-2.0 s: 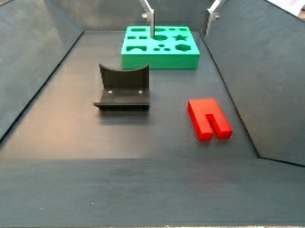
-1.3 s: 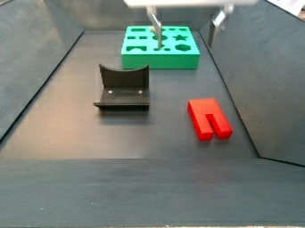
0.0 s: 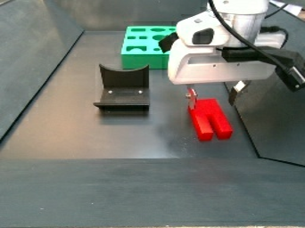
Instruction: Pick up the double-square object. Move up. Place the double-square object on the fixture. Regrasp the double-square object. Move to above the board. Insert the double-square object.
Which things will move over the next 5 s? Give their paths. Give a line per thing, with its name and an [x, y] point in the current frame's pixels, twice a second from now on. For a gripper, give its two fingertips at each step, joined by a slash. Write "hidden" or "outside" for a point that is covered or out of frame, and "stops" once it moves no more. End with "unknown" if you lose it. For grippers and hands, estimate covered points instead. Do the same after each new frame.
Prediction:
red double-square block: [209, 119] [213, 119] [216, 119] [216, 117] [217, 112] [221, 99] [225, 85] [234, 64] [238, 41] [208, 32] [185, 26]
gripper: [194, 107]/[228, 104] [191, 116]/[224, 113] [202, 116]/[216, 114] [201, 113]/[216, 112] [201, 109]/[216, 108] [204, 96]/[221, 95] [206, 82]/[223, 81] [212, 62]/[231, 62] [213, 39]/[234, 39] [190, 30]/[211, 31] [171, 24]/[191, 26]

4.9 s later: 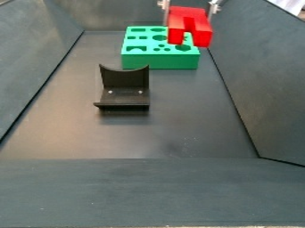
red double-square block: [189, 26] [170, 26] [151, 26] [138, 25] [126, 27] [124, 43] [124, 73] [123, 81] stops
gripper: [175, 25]/[195, 27] [158, 22]/[178, 24] [141, 22]/[160, 24] [127, 21]/[145, 23] [114, 20]/[133, 21] [115, 36]/[132, 36] [116, 67]/[131, 66] [116, 76]/[130, 75] [105, 72]/[139, 72] [100, 47]/[137, 47] [98, 24]/[137, 23]

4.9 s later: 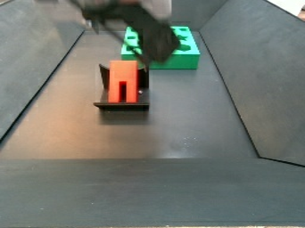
gripper: [98, 30]/[137, 29] [100, 6]/[139, 4] [99, 9]/[139, 5] [99, 11]/[139, 6] [99, 9]/[141, 6] [99, 6]/[142, 5] [99, 7]/[142, 5] [105, 38]/[144, 35] [108, 64]/[144, 62] [108, 77]/[142, 75] [115, 78]/[136, 76]

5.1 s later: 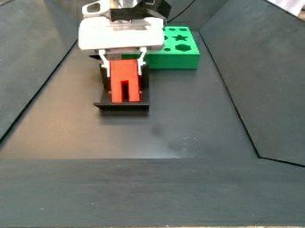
red double-square block: [125, 81] [114, 63] [103, 33] [97, 6] hidden hidden hidden hidden [141, 0] [136, 5] [135, 14]
gripper: [118, 78]/[133, 77] [106, 58]/[123, 57] [96, 30]/[115, 29] outside outside outside outside outside outside outside [127, 10]/[138, 11]

